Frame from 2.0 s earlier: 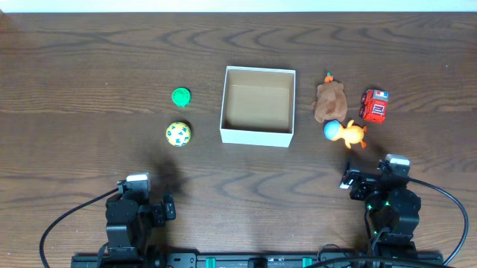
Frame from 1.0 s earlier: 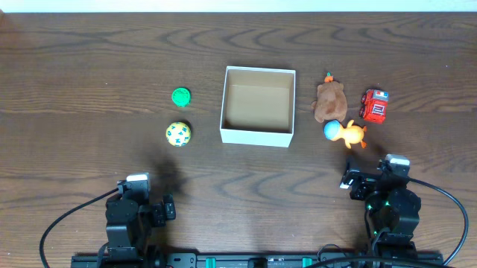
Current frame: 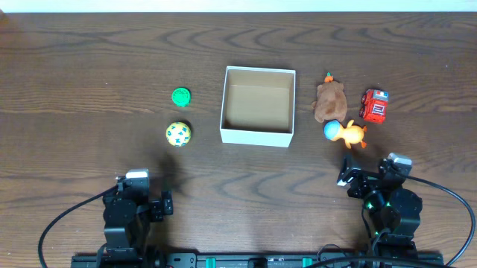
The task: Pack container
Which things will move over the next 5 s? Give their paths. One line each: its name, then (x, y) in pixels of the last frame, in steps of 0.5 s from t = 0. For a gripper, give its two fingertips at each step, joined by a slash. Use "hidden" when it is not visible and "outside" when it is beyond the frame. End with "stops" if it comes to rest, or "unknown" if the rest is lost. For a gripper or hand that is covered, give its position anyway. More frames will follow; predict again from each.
brown capybara plush: (329, 100) (329, 100) (329, 100) (329, 100) (329, 100) (323, 95) (276, 52) (246, 86) (244, 89) (282, 48) (241, 80)
robot's left gripper: (127, 178)/(166, 179) (136, 156)/(176, 161) (130, 105)/(172, 108) (121, 112)/(157, 107) stops
robot's right gripper: (346, 154)/(378, 160) (354, 123)/(390, 129) (351, 77)/(388, 84) (326, 81)/(357, 85) (320, 96)/(342, 98) (319, 89)/(323, 89) (272, 53)/(278, 52) (244, 82)/(249, 82) (235, 84)/(251, 84) (278, 45)/(287, 46) (237, 79)/(245, 79)

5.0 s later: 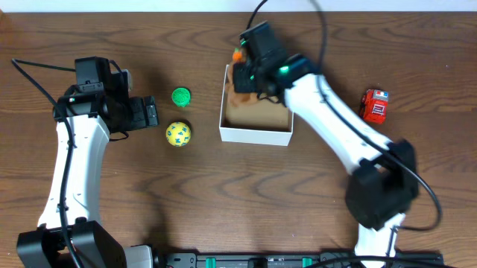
brown capybara plush: (241, 80) (244, 98) (245, 99) stops
red toy fire truck: (374, 106) (374, 106) (374, 106) (374, 106) (375, 107) (375, 107) (367, 96) (326, 80) (272, 82) (277, 97) (277, 96)
robot's right gripper: (237, 79)/(245, 79) (228, 84)/(256, 85) (276, 50)/(304, 56) (376, 71)/(403, 85) (372, 98)/(397, 113) (365, 109)/(388, 122) (363, 106)/(381, 117) (307, 65)/(329, 68) (263, 91)/(285, 93) (263, 75)/(294, 78) (343, 84)/(375, 96)

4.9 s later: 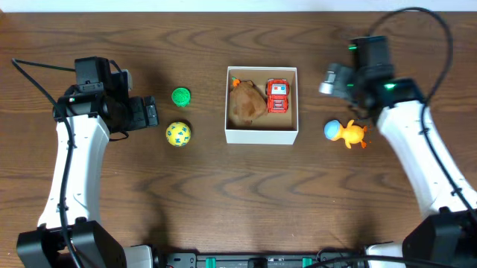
yellow toy duck with blue cap: (346, 133) (345, 134) (345, 135) (343, 137) (339, 128) hidden hidden hidden (271, 124) stops
robot's left gripper: (123, 114)/(158, 109) (123, 114)/(158, 109) (123, 114)/(158, 109) (123, 114)/(158, 109) (123, 114)/(158, 109) (123, 114)/(158, 109) (123, 114)/(158, 109) (123, 114)/(158, 109) (123, 114)/(158, 109) (125, 116)/(160, 107) (155, 122)/(190, 120)
robot's right gripper: (329, 77)/(363, 88) (331, 113)/(359, 121) (327, 125)/(351, 131) (323, 131)/(343, 134) (332, 126)/(332, 126) (300, 90)/(300, 90) (271, 97)/(271, 97) (257, 101)/(271, 99) (344, 70)/(369, 80) (378, 75)/(409, 98) (378, 75)/(408, 98)

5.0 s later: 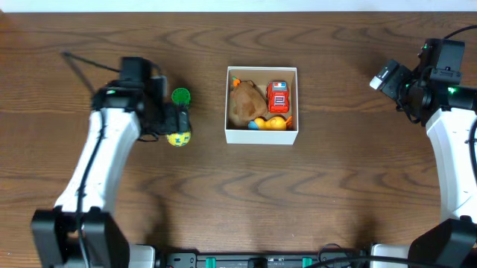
yellow ball with blue marks: (178, 134) (177, 134) (174, 136) hidden (234, 101) (236, 110) (238, 118) (239, 123) stops
robot's left gripper: (155, 122)/(190, 120) (161, 131)/(194, 131) (170, 134)/(187, 133) (205, 85)/(225, 89) (237, 103)/(255, 109) (231, 101)/(262, 112) (163, 76)/(199, 77) (162, 84)/(194, 83) (168, 93)/(195, 92) stops

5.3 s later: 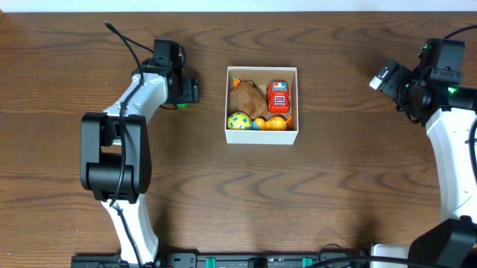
green round plastic toy: (181, 97) (181, 97) (180, 98) hidden hidden (283, 115) stops
robot's left gripper: (170, 91)/(197, 91) (174, 92)/(195, 92) (176, 96)/(192, 95) (190, 72)/(209, 75) (258, 99)/(276, 109) (252, 93)/(285, 109) (221, 92)/(259, 108) (179, 77)/(228, 92) (116, 91)/(169, 94) (112, 150)/(156, 146) (126, 169)/(166, 165)

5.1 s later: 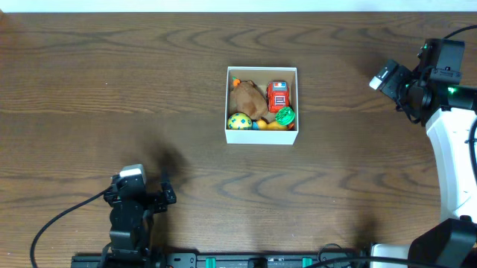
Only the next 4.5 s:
robot's right gripper: (378, 75)/(408, 98) (378, 75)/(408, 98) (378, 75)/(408, 98) (377, 75)/(407, 98) (369, 90)/(412, 100) (363, 145)/(404, 152) (359, 158)/(398, 165) stops

